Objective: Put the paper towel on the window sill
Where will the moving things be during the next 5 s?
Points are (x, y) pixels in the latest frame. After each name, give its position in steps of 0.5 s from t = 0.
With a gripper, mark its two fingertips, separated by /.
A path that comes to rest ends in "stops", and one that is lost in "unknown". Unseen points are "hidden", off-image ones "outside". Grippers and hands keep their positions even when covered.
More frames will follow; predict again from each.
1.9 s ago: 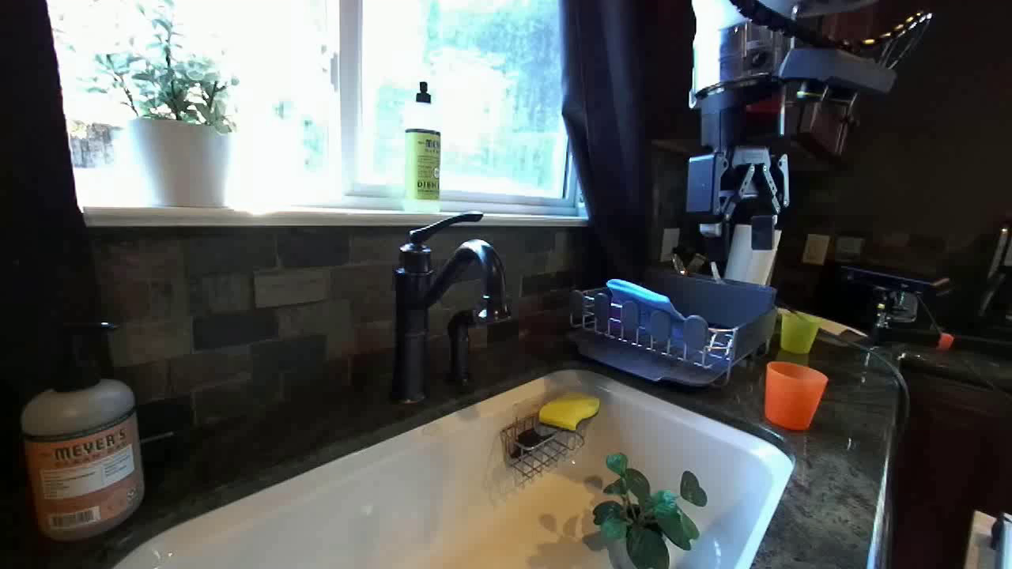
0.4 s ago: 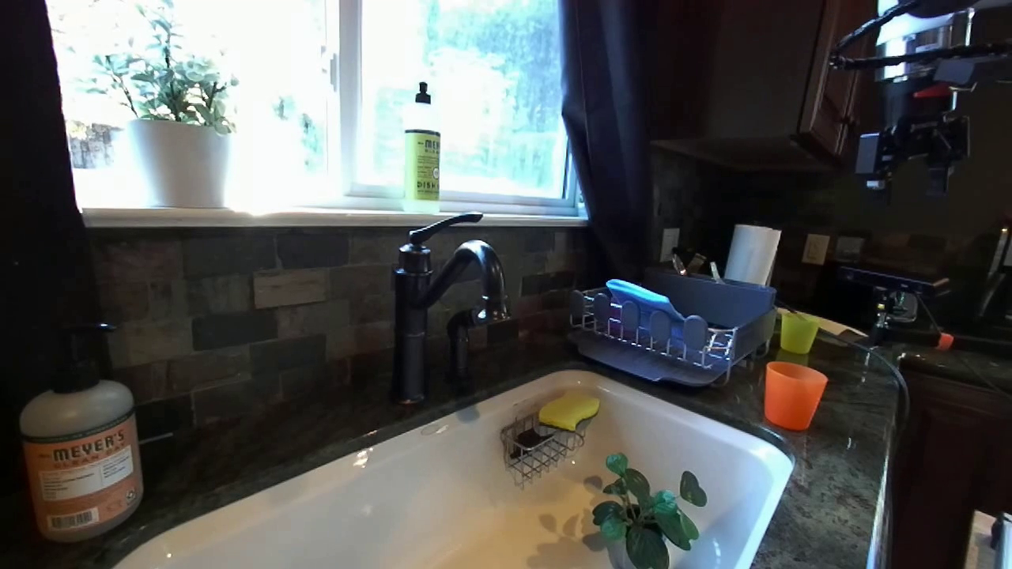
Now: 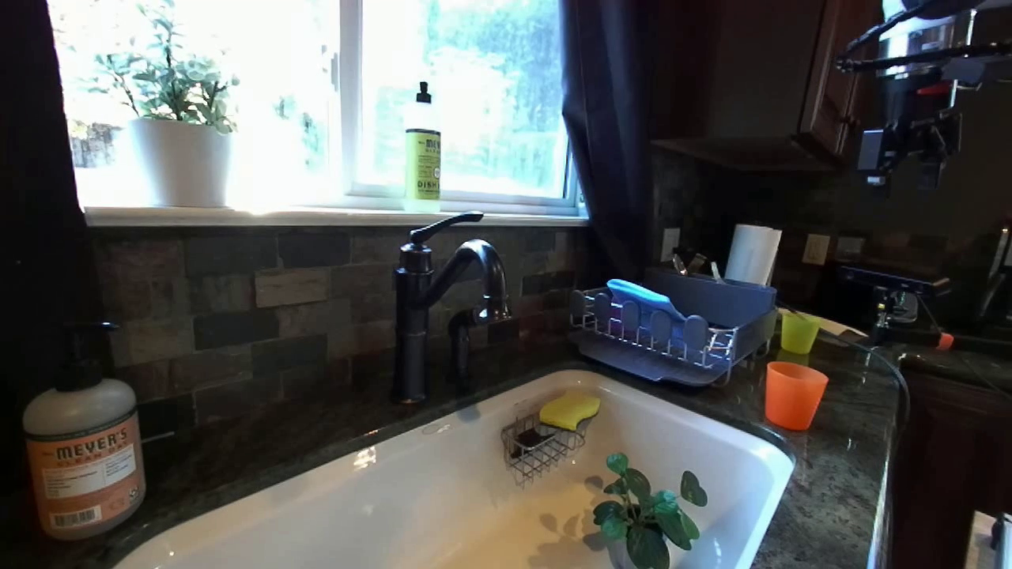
gripper: (928, 188)/(883, 200) (937, 177)/(920, 191) (895, 167)/(879, 180) (851, 158)/(843, 175) (785, 182)/(772, 199) (775, 192)/(752, 210) (777, 193)/(753, 211) (764, 202)/(742, 223) (764, 207)/(739, 228) (755, 211)/(730, 231) (760, 216)/(733, 234)

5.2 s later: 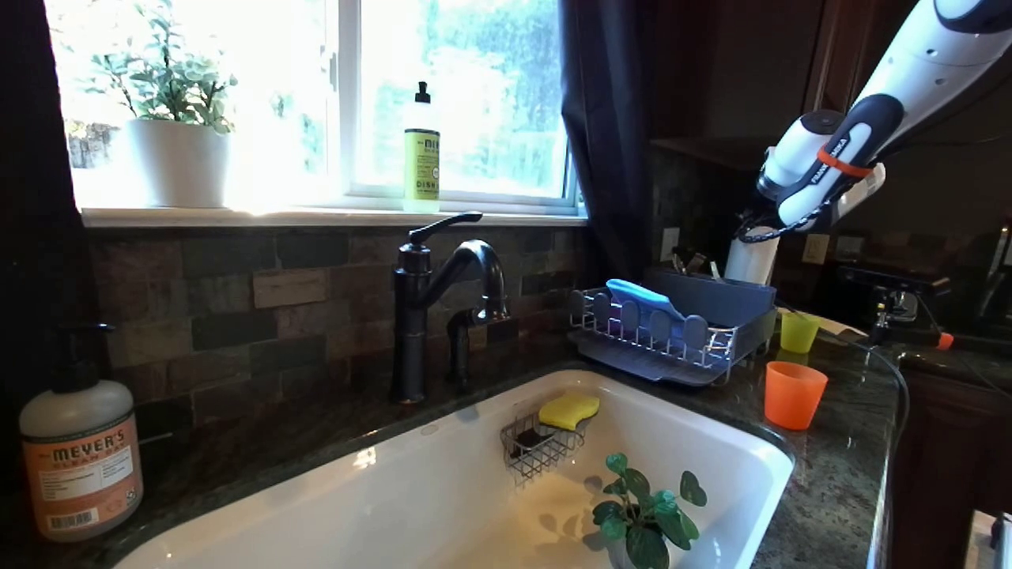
white paper towel roll: (748, 275) (746, 275) (748, 275) (748, 275) (748, 275) (747, 275) (740, 273) (733, 271) (728, 257) (724, 236) (719, 211)
gripper: (761, 219)/(733, 235) (750, 221)/(722, 235) (763, 221)/(734, 233) (754, 216)/(727, 229) (753, 216)/(725, 229) (753, 223)/(726, 235) (743, 226)/(728, 233) (731, 226)/(725, 228) (729, 215)/(723, 218) (713, 199)/(707, 202) (720, 165)/(715, 169)

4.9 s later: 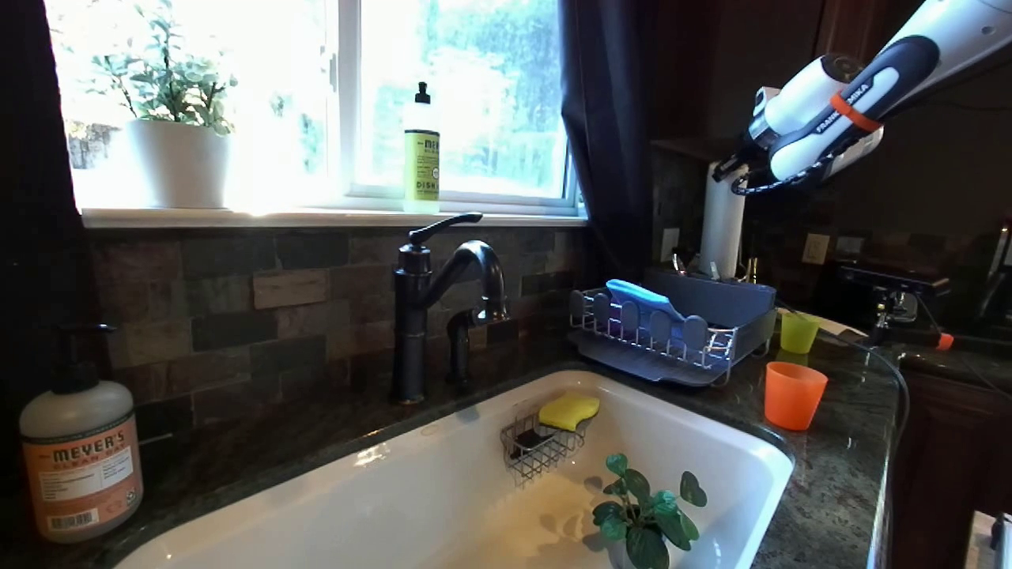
white paper towel roll: (721, 221) (713, 182) (683, 156) (631, 166) (613, 162) (624, 160) (657, 167) (688, 172) (689, 142) (684, 123) (671, 116)
metal paper towel holder: (721, 232) (712, 194) (680, 170) (626, 180) (600, 212) (604, 237) (635, 250) (664, 262) (664, 263) (672, 271) (690, 288)
gripper: (720, 174)/(715, 177) (711, 132)/(706, 137) (678, 101)/(674, 106) (621, 109)/(616, 112) (606, 95)/(600, 97) (647, 84)/(642, 83) (698, 97)/(694, 96) (698, 111)/(695, 109) (694, 98)/(692, 96) (698, 13)/(696, 12) outside

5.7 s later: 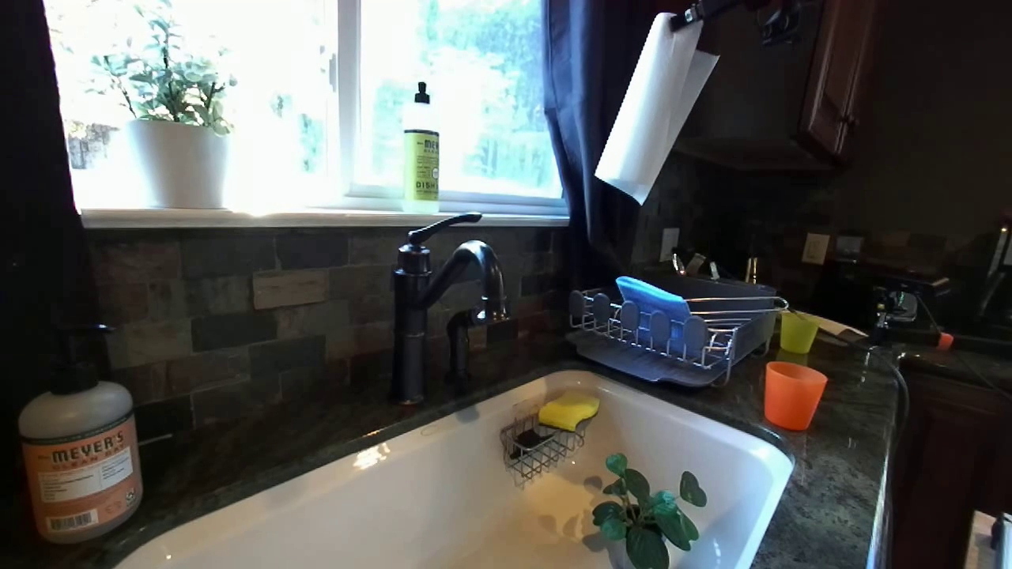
white paper towel roll: (653, 106) (592, 90) (569, 92) (564, 101) (548, 119) (523, 129) (514, 127) (506, 130) (509, 131) (517, 137) (519, 141)
gripper: (670, 29)/(672, 27) (597, 12)/(599, 10) (575, 18)/(575, 18) (574, 33)/(574, 32) (545, 57)/(544, 56) (516, 68)/(514, 67) (512, 65)/(509, 63) (510, 69)/(508, 67) (510, 71)/(508, 68) (516, 84)/(513, 81) (519, 88)/(516, 86)

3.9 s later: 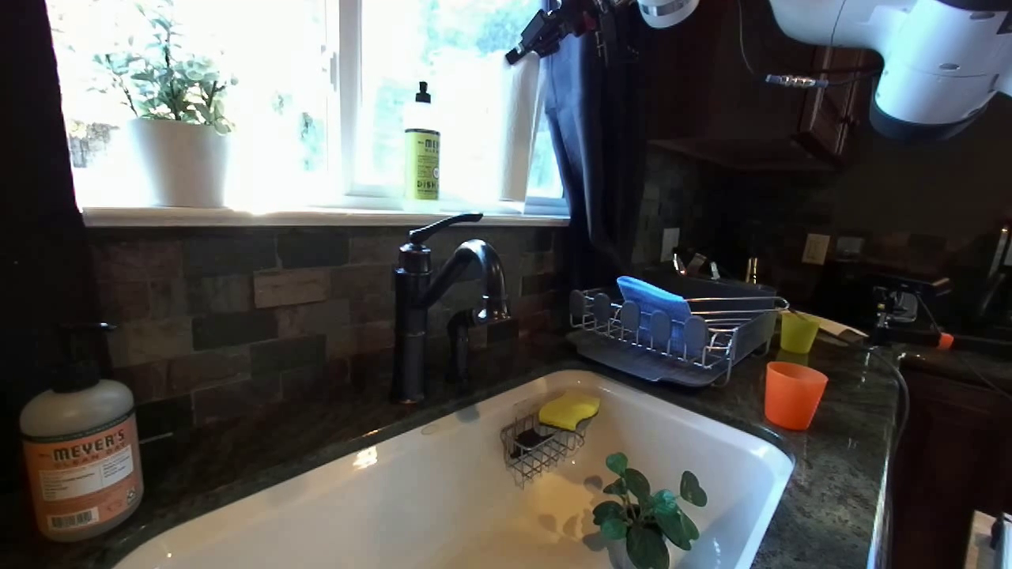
white paper towel roll: (508, 130) (516, 137) stops
gripper: (510, 70)/(508, 67) (515, 82)/(512, 79) (519, 88)/(516, 86) (515, 89)/(512, 88) (514, 90)/(509, 89) (522, 91)/(507, 87) (521, 88)/(504, 84) (509, 86)/(502, 84) (507, 84)/(504, 84) (506, 92)/(502, 91) (516, 88)/(502, 87)

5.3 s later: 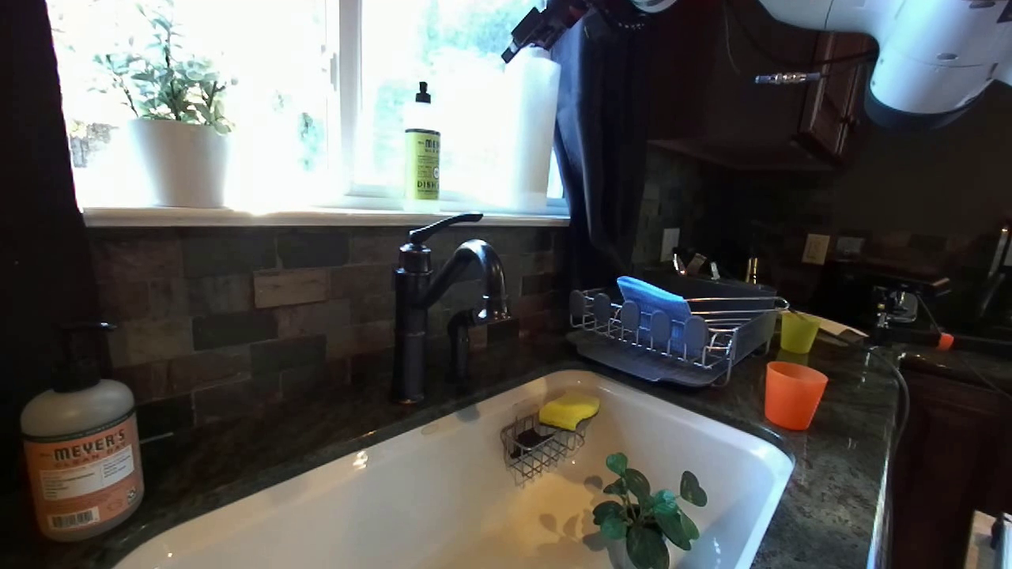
gripper: (522, 68)/(505, 67) (525, 69)/(508, 68) (527, 88)/(510, 87) (528, 91)/(511, 91) (522, 93)/(511, 94) (516, 90)/(513, 91) (509, 93)/(506, 94) (508, 92)/(502, 95) (513, 86)/(498, 91) (514, 79)/(499, 85) (522, 96)/(509, 103)

